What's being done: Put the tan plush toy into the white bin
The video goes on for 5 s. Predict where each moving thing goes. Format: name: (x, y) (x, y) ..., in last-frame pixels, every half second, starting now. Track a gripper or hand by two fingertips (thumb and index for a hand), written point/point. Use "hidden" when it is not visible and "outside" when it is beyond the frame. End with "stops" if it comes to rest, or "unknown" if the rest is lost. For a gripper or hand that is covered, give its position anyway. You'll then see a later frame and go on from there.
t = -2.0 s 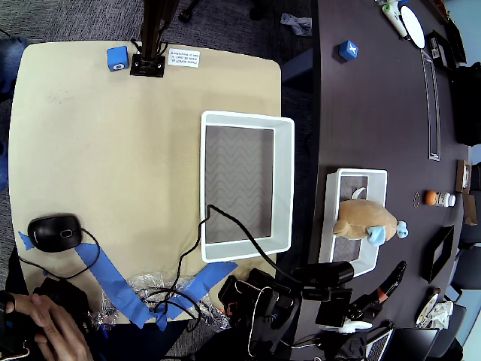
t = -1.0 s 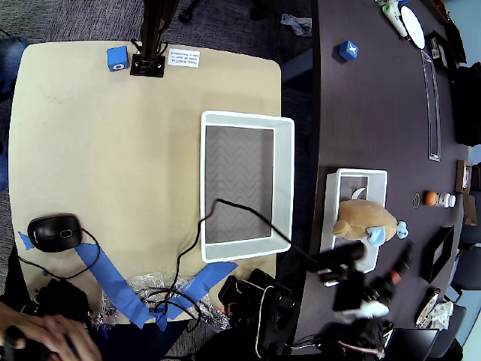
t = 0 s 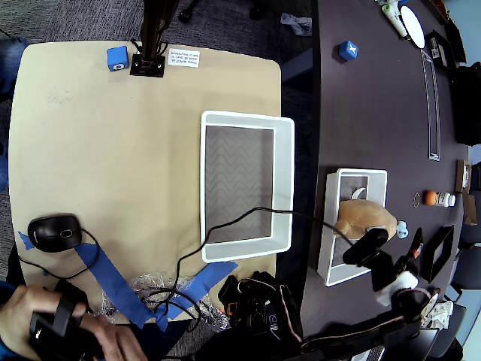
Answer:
tan plush toy: (368, 221) (368, 221) (368, 221) (368, 221) (375, 225) (383, 231) (392, 236) (381, 231) (323, 219) (282, 206) (269, 193)
black robot gripper: (420, 228)/(375, 232) (405, 214)/(366, 221) (402, 203)/(364, 210) (394, 201)/(360, 209) (394, 208)/(366, 216) (395, 218)/(374, 224) (397, 228)/(382, 232) (394, 237)/(376, 241) (336, 226)/(318, 235) (289, 207)/(274, 219) (275, 193)/(262, 205)
human hand on the left: (64, 320)/(86, 308) (75, 290)/(105, 270) (83, 257)/(115, 238) (92, 259)/(128, 240) (79, 283)/(116, 268) (60, 312)/(96, 303) (41, 342)/(77, 338) (10, 327)/(31, 318) (1, 311)/(9, 292) (0, 301)/(3, 277) outside
human hand on the right: (102, 355)/(83, 320) (116, 338)/(93, 296) (116, 320)/(113, 273) (127, 316)/(123, 274) (116, 328)/(112, 290) (99, 342)/(95, 311) (82, 357)/(78, 331) (34, 348)/(20, 308) (9, 328)/(1, 291) (2, 307)/(0, 274) (1, 284)/(0, 248)

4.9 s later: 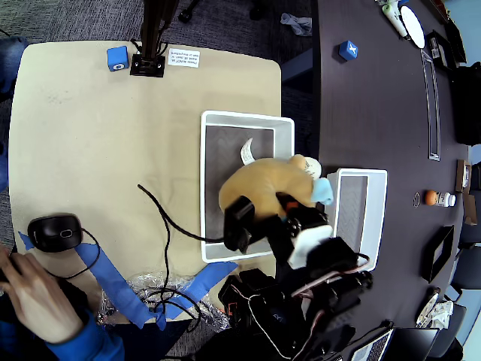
tan plush toy: (271, 194) (262, 191) (257, 190) (255, 188) (252, 186) stops
black robot gripper: (277, 193)/(264, 206) (267, 190)/(255, 202) (261, 186)/(250, 199) (260, 172)/(246, 198) (285, 174)/(255, 209) (342, 215)/(300, 238) (380, 262)/(327, 264) (394, 266)/(337, 271) (397, 269)/(341, 273) stops
human hand on the left: outside outside outside outside (1, 323)/(8, 290) (6, 320)/(26, 305) (8, 329)/(37, 321) (15, 331)/(47, 329) (14, 329)/(44, 329) (5, 318)/(23, 318) (7, 315)/(21, 308)
human hand on the right: (1, 286)/(0, 250) (1, 275)/(1, 239) (1, 276)/(1, 239) (2, 286)/(0, 247) (8, 318)/(0, 284) (23, 335)/(19, 306) (35, 341)/(24, 305) (42, 343)/(35, 308) stops

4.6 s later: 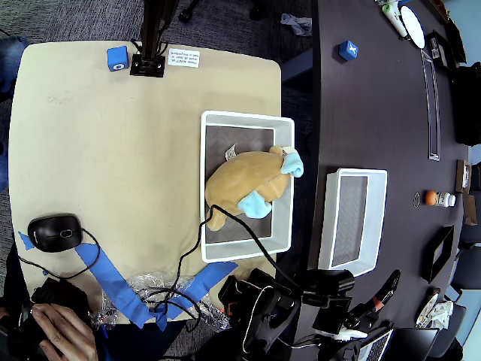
human hand on the left: (3, 316)/(19, 316) (7, 315)/(22, 306) (12, 315)/(25, 296) (14, 314)/(26, 292) stops

